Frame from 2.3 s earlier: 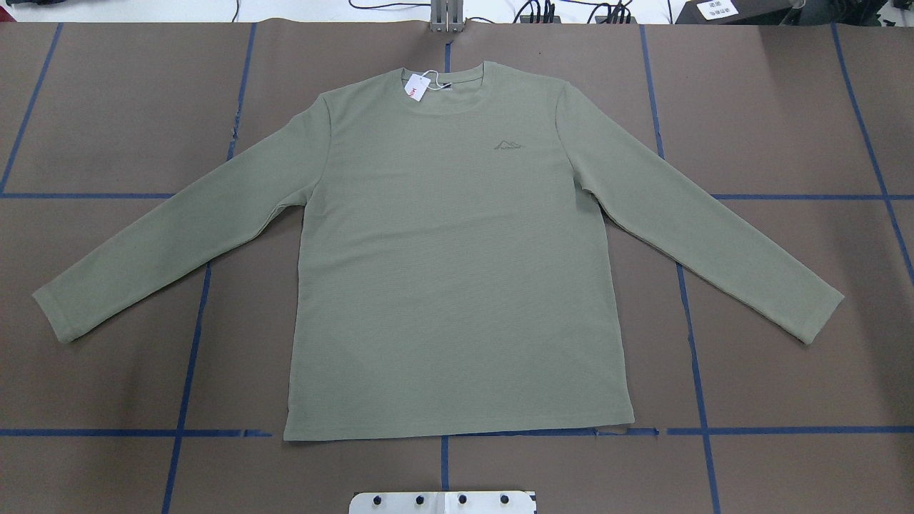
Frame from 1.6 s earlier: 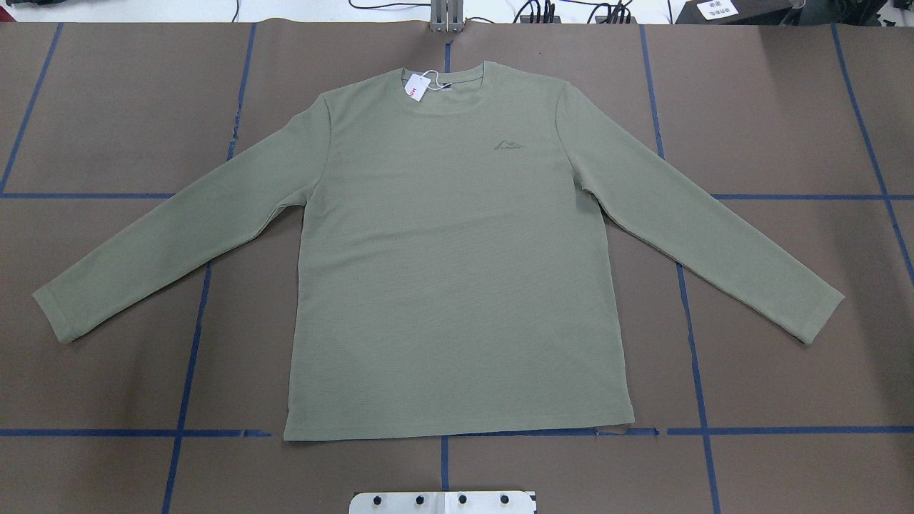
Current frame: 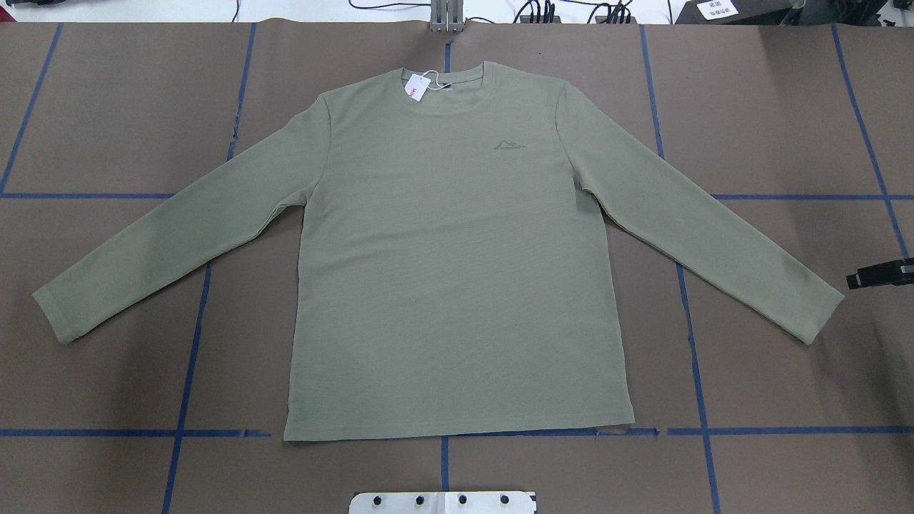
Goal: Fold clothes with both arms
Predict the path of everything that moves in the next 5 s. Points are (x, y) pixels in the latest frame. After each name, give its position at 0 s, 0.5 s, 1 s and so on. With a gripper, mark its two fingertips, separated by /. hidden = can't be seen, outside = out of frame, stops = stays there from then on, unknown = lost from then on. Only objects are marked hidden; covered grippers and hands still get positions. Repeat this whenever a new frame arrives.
green long-sleeve shirt: (448, 253) (448, 253) (448, 253) (448, 253) (448, 253) (448, 253) (448, 253) (447, 253) (438, 250) (427, 250) (420, 251)
robot's right gripper: (846, 284)/(894, 280) (796, 305)/(845, 301) (796, 313)/(846, 311) (801, 317)/(851, 315) (804, 320)/(843, 318) (809, 322)/(827, 321) (813, 318)/(814, 318) (804, 289)/(804, 289) (709, 214)/(710, 214) (563, 131)/(564, 131) (426, 108)/(428, 108)

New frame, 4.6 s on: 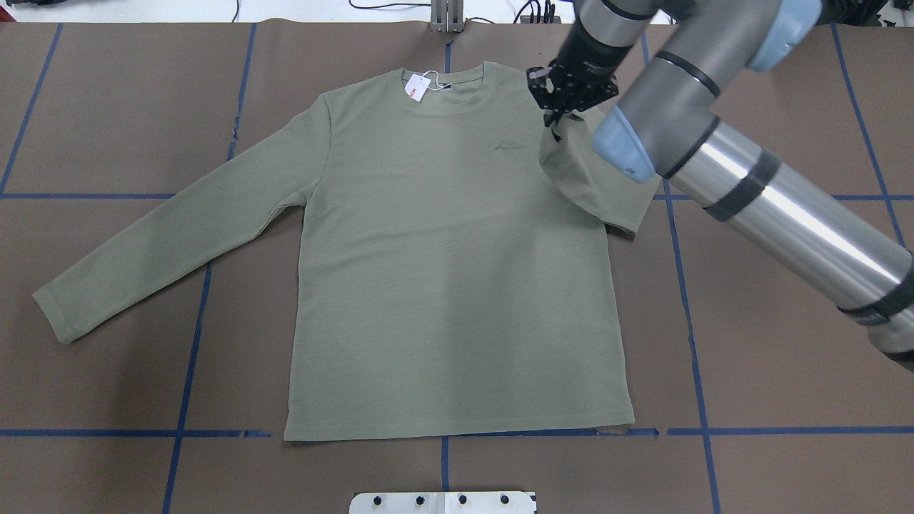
robot's left gripper: outside outside outside outside outside outside outside outside outside/(15, 243) (35, 293)/(83, 280) (26, 309)/(77, 297)
robot's right gripper: (542, 123)/(543, 123) (415, 111)/(416, 111) (353, 154)/(355, 153) (315, 187)/(316, 187) (325, 199)/(326, 199) (287, 218)/(308, 214) (268, 219)/(327, 211) (341, 195)/(400, 193) (506, 181)/(567, 179) (666, 183)/(727, 172) (748, 190)/(808, 176)

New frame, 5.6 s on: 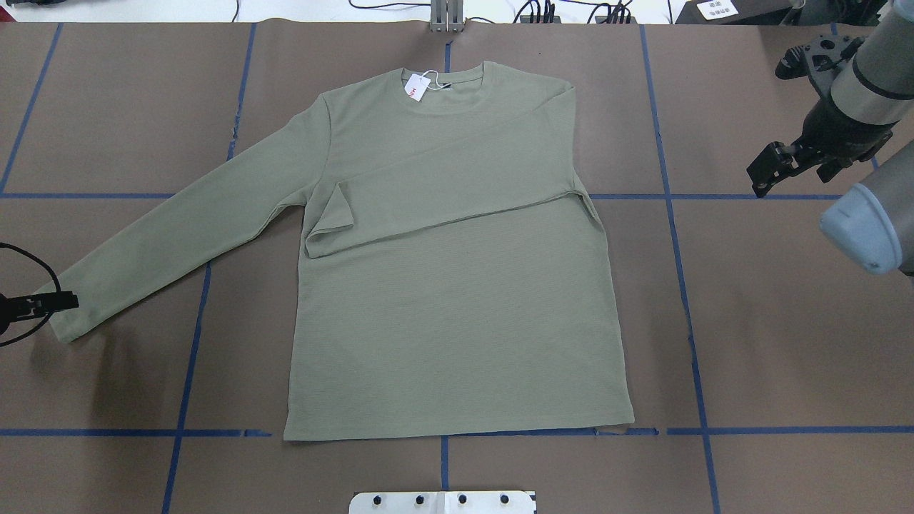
green long-sleeve shirt: (416, 254) (416, 254) (416, 254) (416, 254) (416, 254) (416, 254) (421, 255) (430, 255) (441, 255) (454, 255) (457, 257)
robot's left gripper: (22, 312)/(76, 302) (22, 315)/(76, 304) (26, 315)/(79, 305) (35, 315)/(77, 306) (50, 312)/(71, 308) (62, 314)/(66, 313) (91, 313)/(93, 313) (177, 234)/(179, 234) (249, 106)/(252, 105) (420, 56)/(423, 54) (528, 161)/(530, 159)
robot's right gripper: (758, 194)/(818, 179) (758, 194)/(818, 179) (759, 192)/(819, 178) (760, 190)/(821, 175) (762, 188)/(823, 174) (764, 186)/(825, 172) (778, 187)/(839, 173) (828, 198)/(888, 184) (851, 208)/(913, 196) (857, 215)/outside (856, 216)/outside

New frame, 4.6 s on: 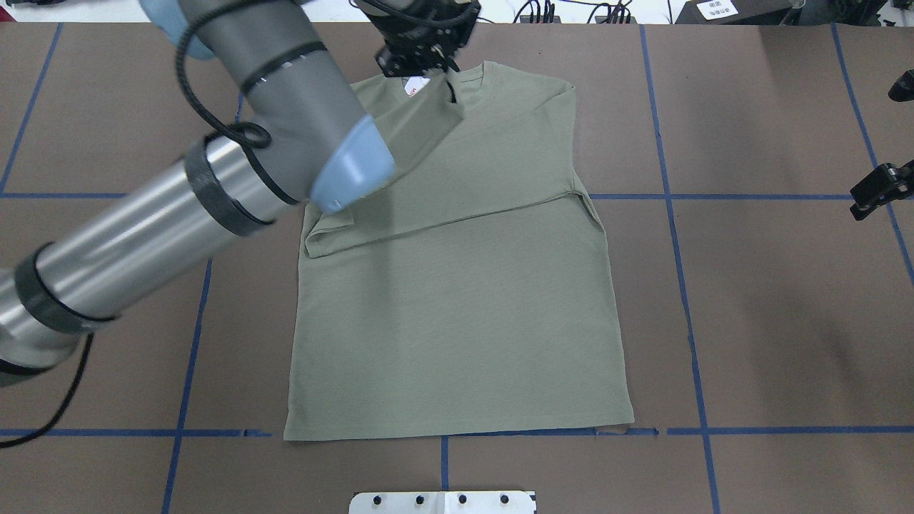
robot's left gripper: (446, 72)/(448, 71) (529, 165)/(531, 164) (566, 213)/(569, 211) (578, 271)/(616, 248) (488, 272)/(543, 248) (349, 297)/(408, 285) (247, 324)/(308, 319) (212, 333)/(273, 329) stops
robot's right gripper: (857, 216)/outside (856, 216)/outside (851, 215)/(912, 205) (840, 212)/(897, 202) (820, 210)/(874, 201) (751, 230)/(804, 227) (683, 294)/(740, 298) (610, 378)/(667, 381) (600, 406)/(654, 407) (599, 409)/(646, 410) (618, 411)/(624, 411)

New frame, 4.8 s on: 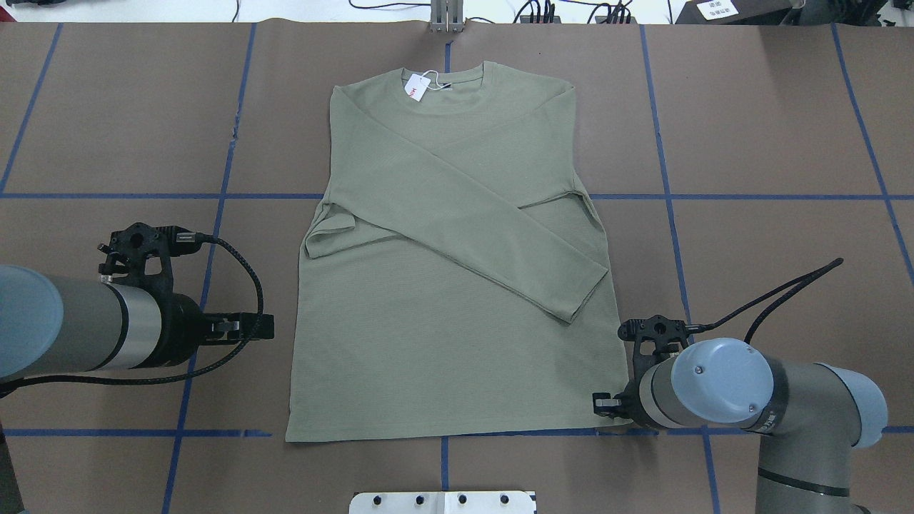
green long-sleeve shirt: (457, 258) (458, 258) (458, 258) (458, 258) (458, 258) (458, 258) (458, 259) (458, 266) (466, 305) (464, 280) (460, 254)
robot's left gripper: (209, 332)/(271, 329) (211, 334)/(272, 330) (238, 392)/(298, 383) (277, 430)/(334, 419) (281, 426)/(334, 416) (294, 426)/(320, 421) (308, 425)/(311, 424) (289, 434)/(292, 434) (275, 486)/(278, 486) (278, 459)/(281, 459) (253, 318)/(256, 317)
robot's right gripper: (612, 411)/(630, 411) (618, 410)/(620, 410) (612, 407)/(615, 407) (608, 403)/(611, 403) (608, 400)/(611, 400) (609, 400)/(612, 400) (612, 398)/(614, 398) (636, 408)/(639, 408) (660, 463)/(662, 464) (657, 410)/(659, 410) (638, 279)/(640, 279)

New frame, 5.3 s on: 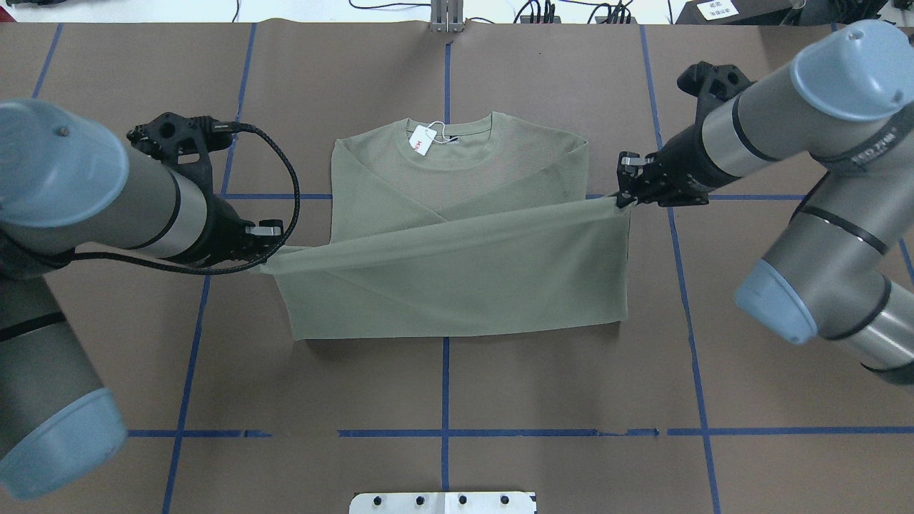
green long-sleeve shirt: (456, 237) (457, 222) (457, 218) stops
robot's left gripper: (261, 253)/(264, 253) (287, 194)/(289, 193) (303, 167)/(305, 166) (307, 151)/(309, 151) (309, 149)/(311, 149) (310, 148)/(312, 148) (307, 149)/(315, 147) (286, 148)/(334, 138) (283, 143)/(334, 131) (277, 144)/(330, 132) (273, 147)/(326, 135)
robot's right gripper: (619, 201)/(621, 202) (599, 139)/(601, 140) (596, 144)/(598, 144) (593, 150)/(595, 151) (595, 149)/(597, 150) (595, 147)/(597, 148) (590, 146)/(601, 150) (572, 150)/(615, 165) (584, 231)/(632, 243) (582, 278)/(628, 288) (591, 282)/(613, 286)

